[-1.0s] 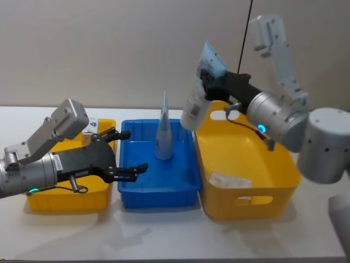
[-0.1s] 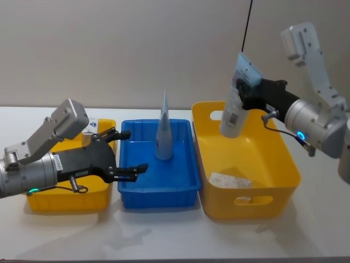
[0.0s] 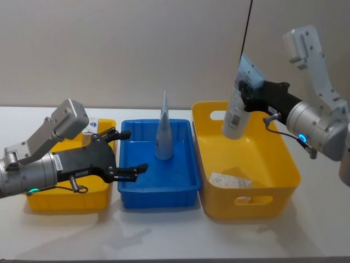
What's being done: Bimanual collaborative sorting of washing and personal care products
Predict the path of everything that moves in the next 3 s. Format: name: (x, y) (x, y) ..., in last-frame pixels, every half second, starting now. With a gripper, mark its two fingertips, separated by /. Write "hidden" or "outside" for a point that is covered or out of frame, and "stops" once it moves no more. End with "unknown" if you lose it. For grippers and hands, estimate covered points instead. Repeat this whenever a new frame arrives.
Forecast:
light blue and white tube: (242, 98) (253, 116) (251, 139) (249, 150) (247, 161) stops
robot's right gripper: (244, 84)/(249, 82) (255, 100)/(260, 98) (252, 108)/(270, 103) (244, 113)/(277, 103) (224, 122)/(256, 109) (202, 139)/(232, 121) (194, 148)/(223, 128)

